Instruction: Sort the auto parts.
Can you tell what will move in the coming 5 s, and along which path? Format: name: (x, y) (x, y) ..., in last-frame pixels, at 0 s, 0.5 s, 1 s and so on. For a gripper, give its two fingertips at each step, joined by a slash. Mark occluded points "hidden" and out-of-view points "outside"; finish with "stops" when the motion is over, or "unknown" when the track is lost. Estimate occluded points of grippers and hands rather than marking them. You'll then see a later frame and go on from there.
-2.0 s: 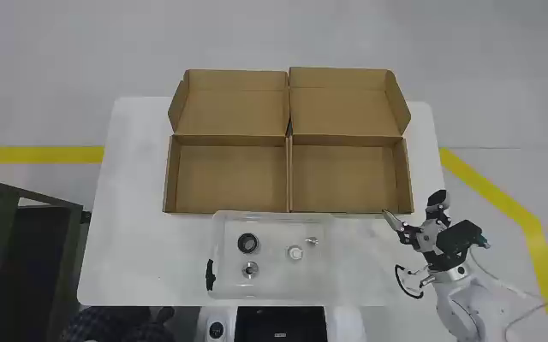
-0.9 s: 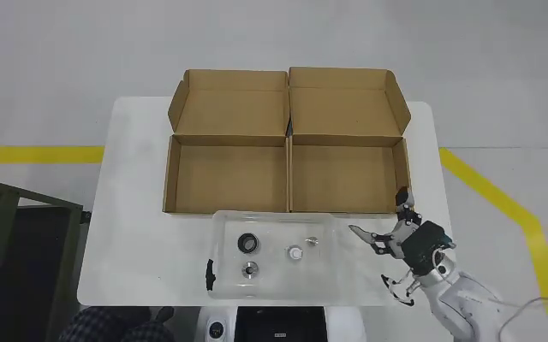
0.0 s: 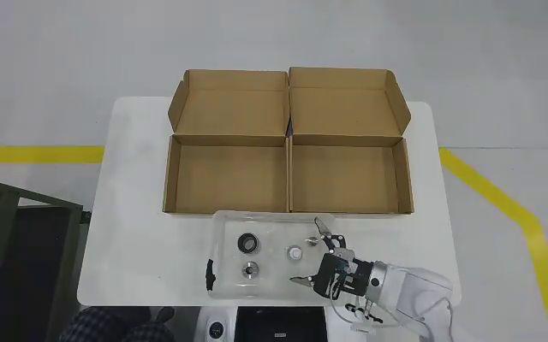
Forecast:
small white bottle: (295, 253) (295, 253) (295, 253) (297, 244) (300, 235) (314, 209) (322, 185) (318, 165) (315, 157) stops
robot's right gripper: (291, 284)/(311, 222) (284, 283)/(301, 224) (283, 275)/(293, 235) (281, 266)/(284, 249) (291, 244)/(297, 227) (309, 212)/(314, 199) (320, 185)/(325, 174) (310, 164)/(319, 155) (307, 155)/(318, 146) (301, 157)/(316, 145) (299, 166)/(339, 133)

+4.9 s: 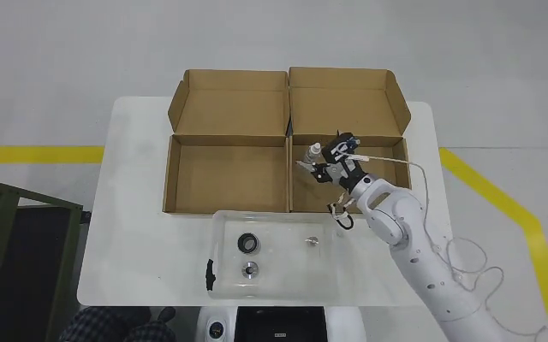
small yellowish part with silver top: (312, 242) (312, 242) (312, 242) (312, 242) (312, 242) (312, 242) (312, 242) (311, 242) (307, 246) (298, 254) hidden
robot's right gripper: (295, 165)/(333, 135) (304, 202)/(340, 152) (298, 269)/(313, 206) (301, 282)/(306, 222) (302, 278)/(305, 224) (303, 261)/(305, 227) (303, 255)/(305, 229) (303, 247)/(303, 238) (297, 244)/(297, 244) (288, 273)/(289, 251) (289, 288)/(287, 263)

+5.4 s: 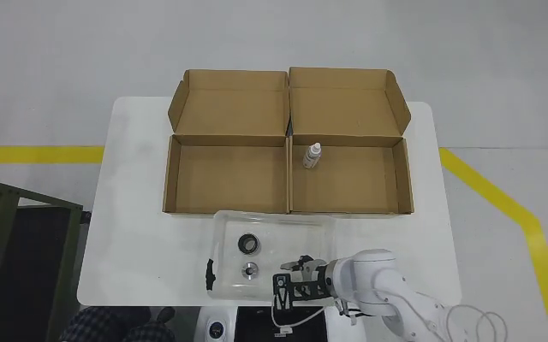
robot's right gripper: (288, 289)/(286, 265) (286, 287)/(283, 261) (288, 298)/(286, 248) (287, 300)/(289, 237) (286, 298)/(290, 236) (287, 292)/(292, 233) (286, 295)/(290, 237) (287, 298)/(289, 241) (286, 293)/(290, 237) (287, 290)/(293, 234) (286, 283)/(295, 229)

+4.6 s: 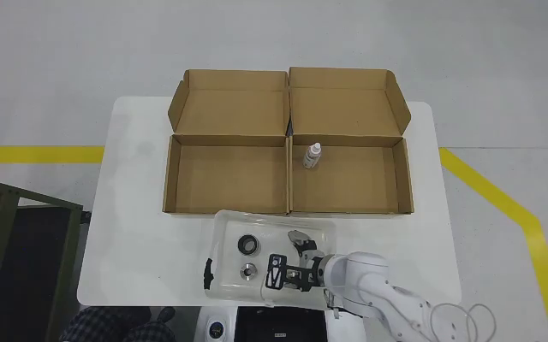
small yellowish part with silver top: (289, 275) (289, 272) (286, 262) (285, 257) (283, 259) (278, 269) (274, 280) (271, 285) (271, 282) stops
robot's right gripper: (287, 289)/(293, 234) (286, 282)/(296, 229) (285, 271)/(289, 243) (283, 269)/(286, 244) (282, 267)/(284, 253) (280, 263)/(281, 259) (280, 273)/(281, 260) (275, 291)/(277, 264) (269, 292)/(271, 264) (268, 289)/(270, 259) (271, 288)/(275, 248)

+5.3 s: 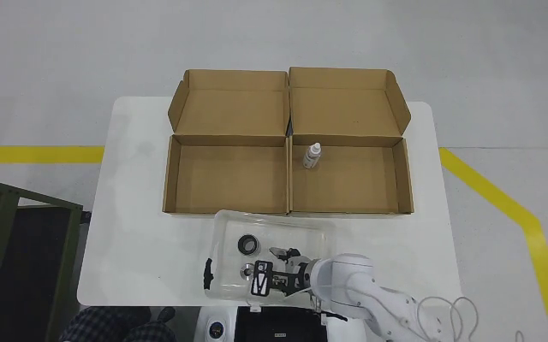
small yellowish part with silver top: (276, 280) (275, 276) (275, 271) (274, 267) (275, 262) (276, 258) (276, 257) (276, 257) (275, 256) (280, 246) (286, 236)
robot's right gripper: (272, 290)/(276, 249) (269, 284)/(274, 246) (269, 280)/(271, 252) (269, 277)/(270, 259) (270, 273)/(271, 264) (276, 262)/(277, 257) (277, 266)/(278, 255) (277, 264)/(277, 258) (277, 262)/(277, 257) (284, 257)/(285, 252) (290, 241)/(291, 235)

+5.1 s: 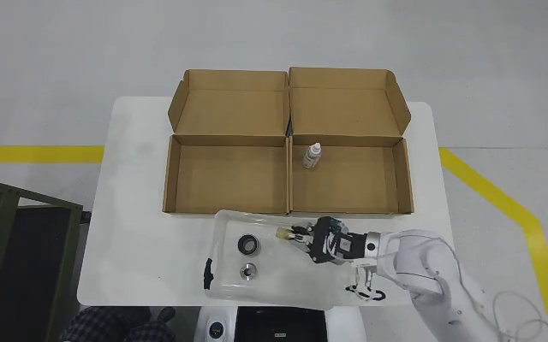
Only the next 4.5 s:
small yellowish part with silver top: (287, 234) (289, 240) (297, 227) (303, 199) (310, 192) (318, 193) (321, 202) (318, 205) stops
robot's right gripper: (289, 238)/(291, 233) (289, 243)/(290, 239) (297, 229)/(299, 224) (306, 198)/(308, 194) (305, 188)/(307, 184) (306, 195)/(319, 174) (308, 222)/(334, 170) (285, 258)/(309, 197) (262, 278)/(277, 215) (250, 283)/(257, 221)

